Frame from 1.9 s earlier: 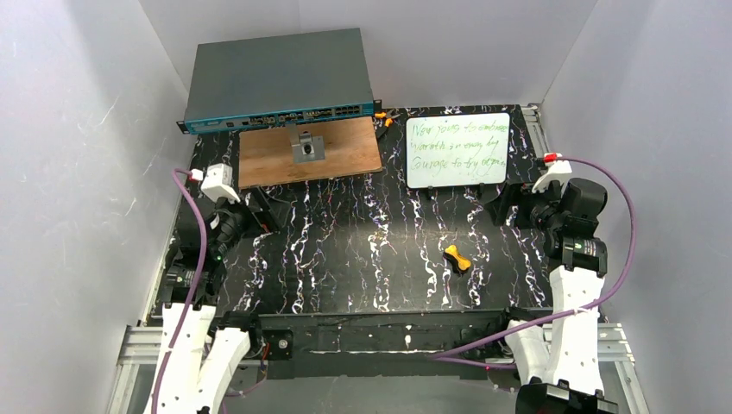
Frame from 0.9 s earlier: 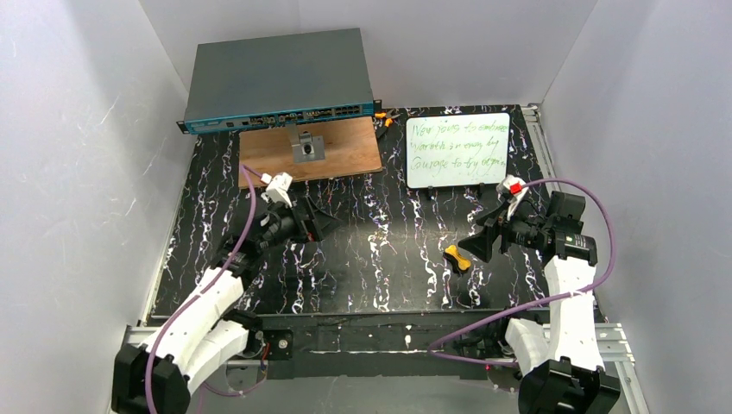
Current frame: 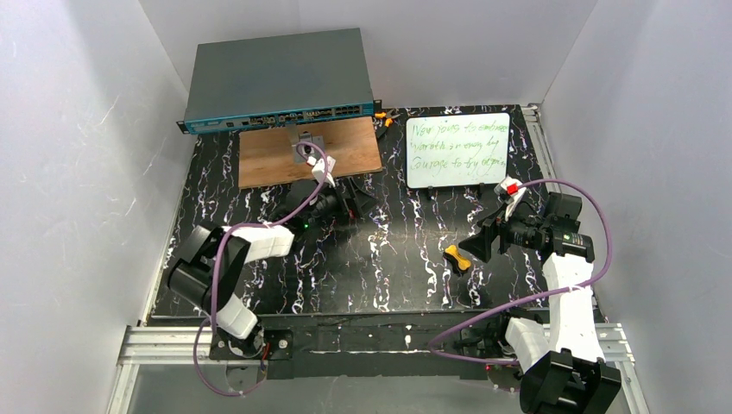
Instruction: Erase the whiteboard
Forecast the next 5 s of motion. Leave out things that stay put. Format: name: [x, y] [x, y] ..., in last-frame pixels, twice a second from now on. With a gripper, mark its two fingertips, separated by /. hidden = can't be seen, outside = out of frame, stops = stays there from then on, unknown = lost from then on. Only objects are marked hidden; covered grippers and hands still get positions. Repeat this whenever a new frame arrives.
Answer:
whiteboard with green writing: [457, 150] [457, 150] [457, 150] [457, 150] [457, 150] [457, 150] [456, 145] [454, 143] [452, 140] [449, 135] [449, 130]
robot's left gripper: [360, 201]/[380, 201] [369, 194]/[388, 194] [382, 186]/[400, 185] [395, 174]/[411, 177] [405, 164]/[416, 165] [412, 162]/[418, 163] [421, 158]/[422, 159] [418, 155]/[419, 155] [418, 148]/[419, 148] [417, 144]/[418, 144] [419, 138]/[419, 138]

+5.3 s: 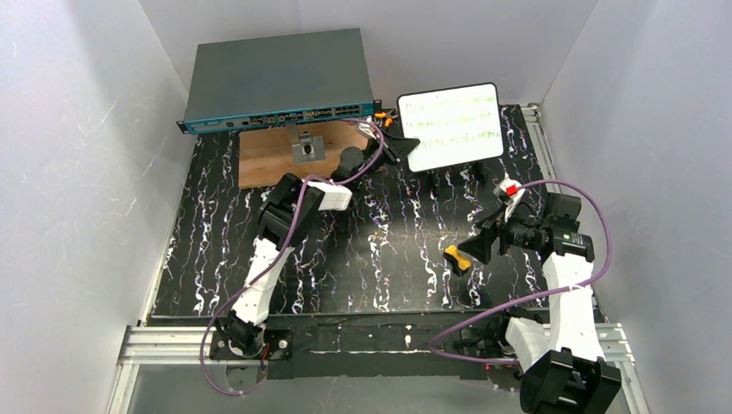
whiteboard with green writing: [451, 127] [448, 138] [445, 150] [438, 164] [421, 187] [407, 208] [400, 209] [398, 210] [396, 211] [403, 213] [413, 214]
yellow and black eraser: [456, 260] [456, 260] [456, 260] [456, 260] [456, 260] [456, 260] [456, 260] [454, 254] [449, 247] [422, 225] [392, 209]
robot's left gripper: [419, 139]/[420, 139] [423, 151]/[424, 151] [418, 157]/[418, 157] [404, 168]/[405, 168] [381, 204]/[383, 205] [372, 220]/[373, 221] [366, 221]/[367, 222] [364, 223]/[365, 224] [363, 223]/[365, 224] [367, 232]/[368, 232] [379, 232]/[380, 232]
robot's right gripper: [459, 244]/[476, 224] [458, 248]/[473, 227] [458, 250]/[474, 228] [460, 251]/[475, 228] [453, 270]/[463, 246] [452, 272]/[466, 254] [451, 264]/[460, 255] [451, 261]/[458, 254] [454, 260]/[457, 256] [438, 230]/[440, 224] [401, 213]/[402, 207]

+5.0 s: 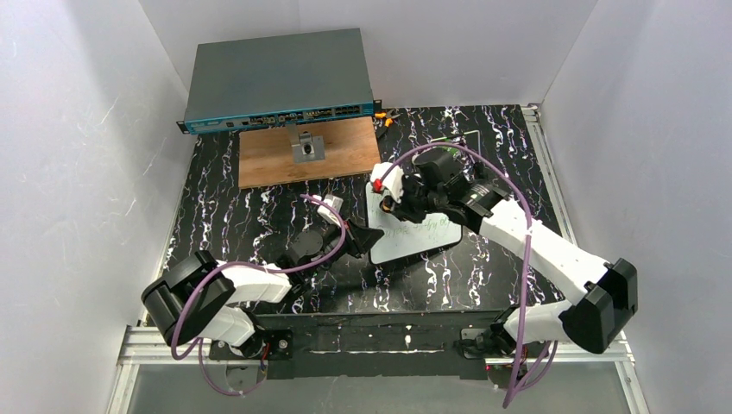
robot's right gripper: [393, 211]/[395, 205] [385, 200]/[388, 194] [386, 218]/[387, 211] [388, 204]/[390, 198] [382, 209]/[384, 203] [383, 200]/[385, 195] [385, 194]/[388, 189] [385, 208]/[387, 203] [388, 198]/[390, 192] [390, 208]/[392, 203] [393, 210]/[394, 205]

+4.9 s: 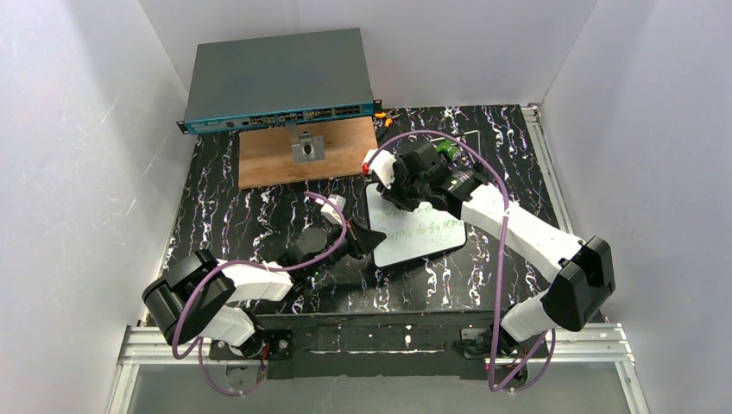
yellow and black eraser: [392, 197] [390, 212] [394, 196] [396, 192] [390, 200] [393, 202] [397, 199] [400, 195] [405, 198] stops
robot's right gripper: [395, 199]/[397, 193] [391, 213]/[392, 208] [395, 197]/[397, 192] [396, 193]/[399, 188] [389, 201]/[391, 196] [393, 203]/[395, 198] [401, 195]/[404, 190] [403, 194]/[406, 189] [402, 204]/[404, 199] [404, 202]/[406, 197] [404, 209]/[405, 204]

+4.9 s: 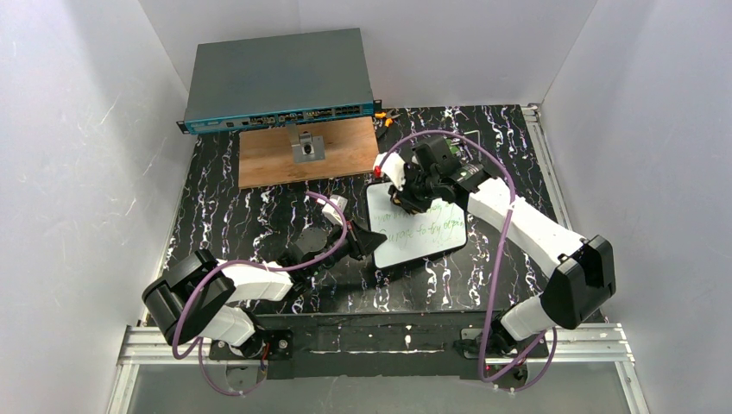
robot's right gripper: [403, 205]/[405, 200] [407, 205]/[408, 200] [405, 215]/[406, 209] [410, 205]/[412, 200] [406, 207]/[409, 202] [408, 198]/[410, 193] [411, 193]/[414, 189] [404, 211]/[406, 207] [416, 193]/[419, 189] [414, 196]/[417, 192] [413, 205]/[415, 201]

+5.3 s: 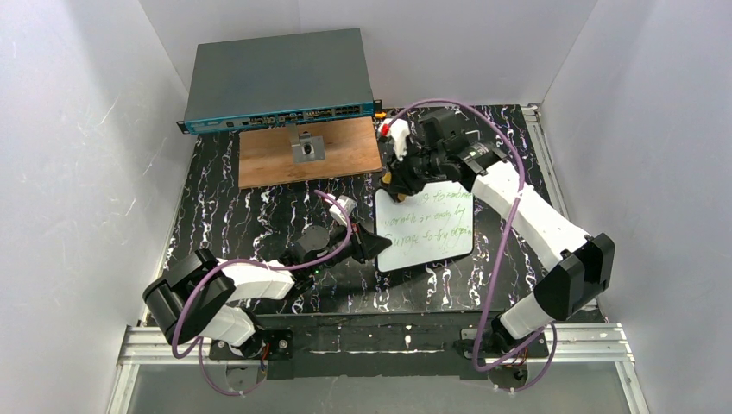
yellow and black eraser: [393, 188] [396, 196] [412, 202] [423, 200] [421, 213] [422, 211] [425, 206] [423, 209] [422, 213] [428, 207] [433, 200]
robot's right gripper: [390, 189]/[393, 184] [395, 195]/[398, 191] [408, 211]/[409, 207] [423, 199]/[427, 195] [421, 212]/[424, 207] [422, 208]/[425, 203] [426, 202]/[429, 198] [416, 218]/[418, 214] [423, 210]/[425, 206] [426, 206]/[429, 202] [423, 215]/[426, 210]

